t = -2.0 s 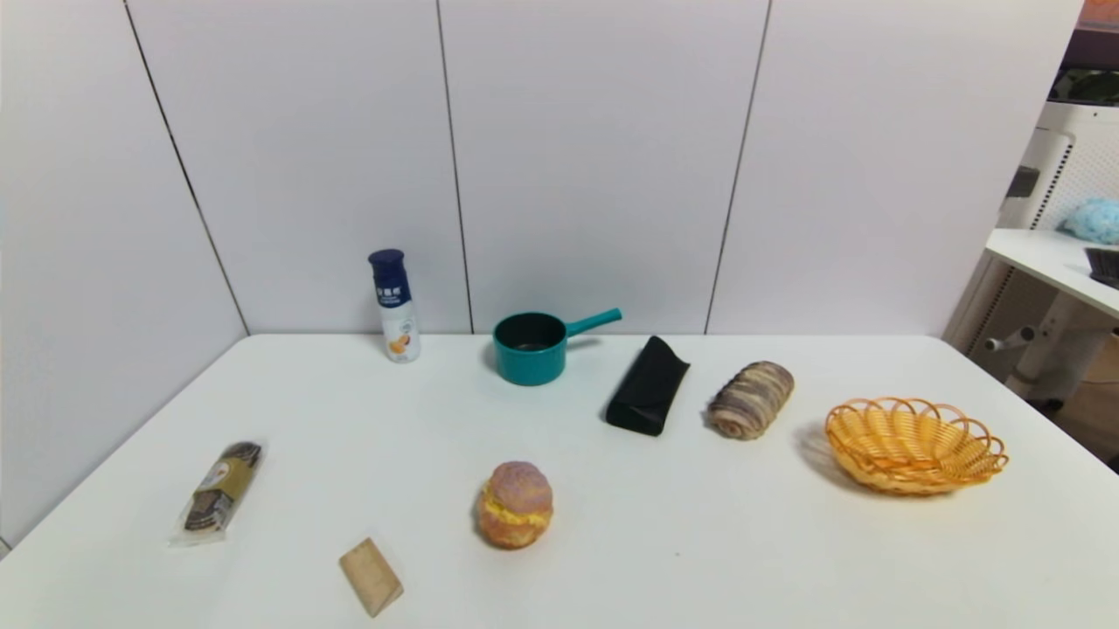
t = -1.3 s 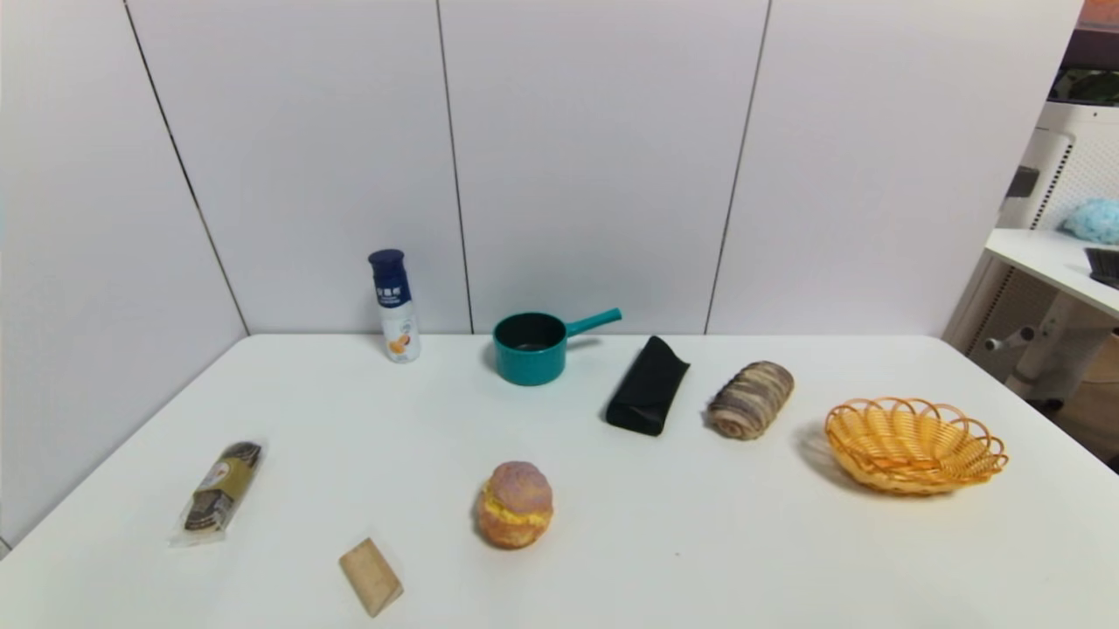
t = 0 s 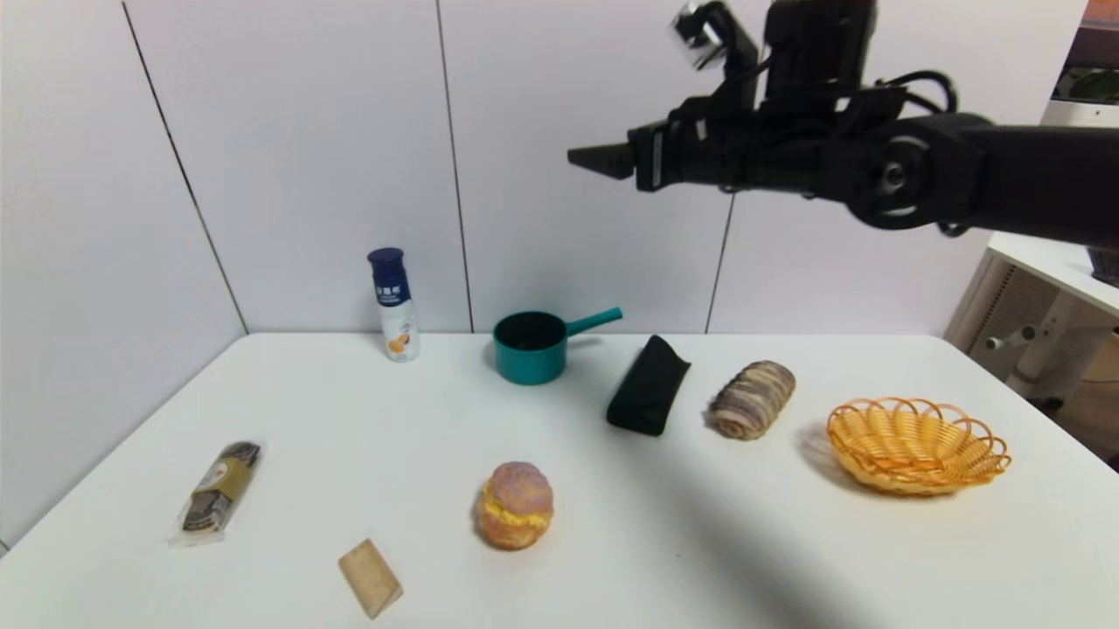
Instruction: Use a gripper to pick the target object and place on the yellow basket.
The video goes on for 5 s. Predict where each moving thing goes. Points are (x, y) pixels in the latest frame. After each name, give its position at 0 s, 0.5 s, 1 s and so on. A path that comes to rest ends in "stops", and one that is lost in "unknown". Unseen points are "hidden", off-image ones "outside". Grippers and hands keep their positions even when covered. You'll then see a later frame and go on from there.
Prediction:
robot's right gripper: (618, 140) (575, 243) (583, 310) (570, 324) (568, 333) (568, 334) (565, 333) (565, 330) (566, 332) (570, 313) (568, 304)

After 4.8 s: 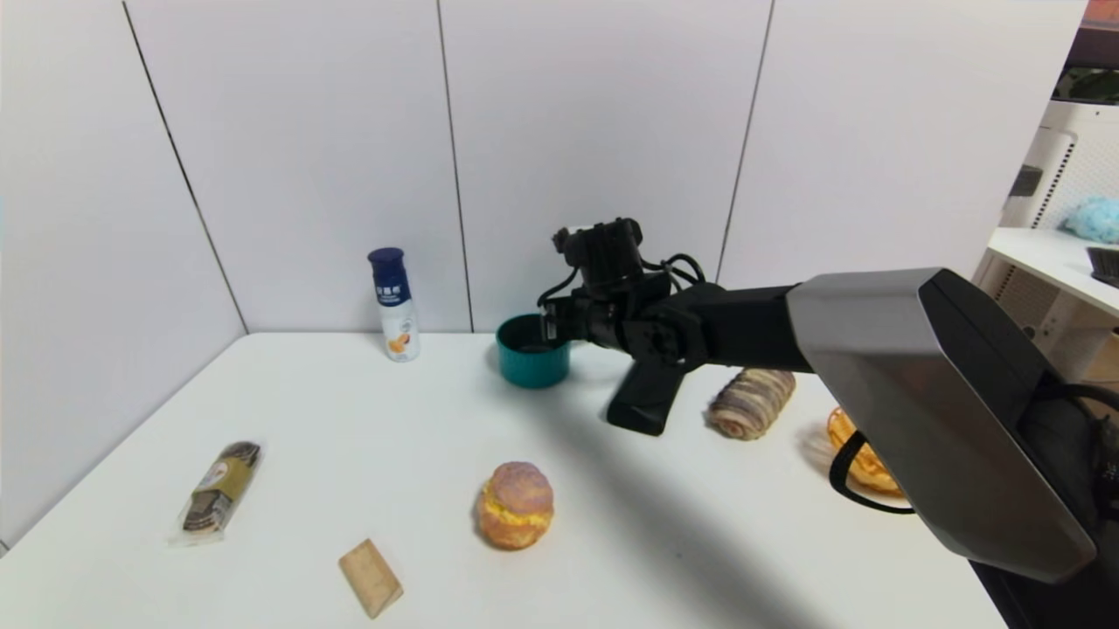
teal saucepan: (540, 349) (540, 349) (540, 349) (540, 349) (537, 350) (535, 352) (534, 350) (531, 344) (606, 344) (749, 350) (892, 356)
robot's right gripper: (567, 306) (565, 301) (558, 302) (564, 319) (570, 349) (574, 349) (572, 349) (572, 348) (605, 229) (874, 138) (1007, 300)

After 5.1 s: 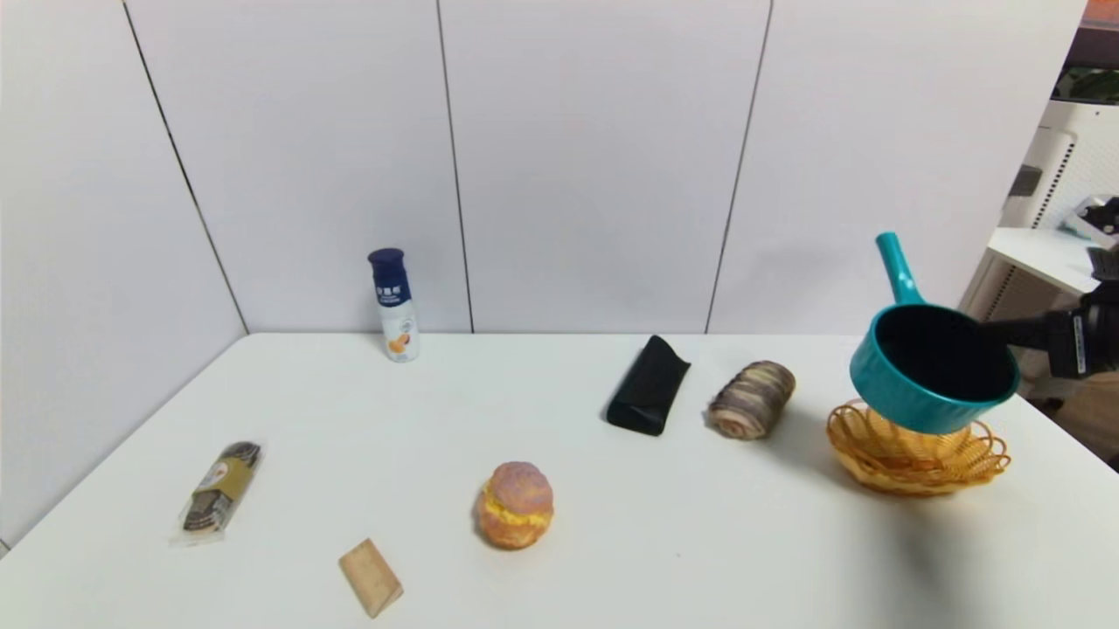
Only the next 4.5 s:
teal saucepan: (930, 358) (915, 361) (904, 379) (909, 412) stops
robot's right gripper: (1013, 329) (990, 340) (974, 360) (979, 355) (1069, 267) outside outside stops

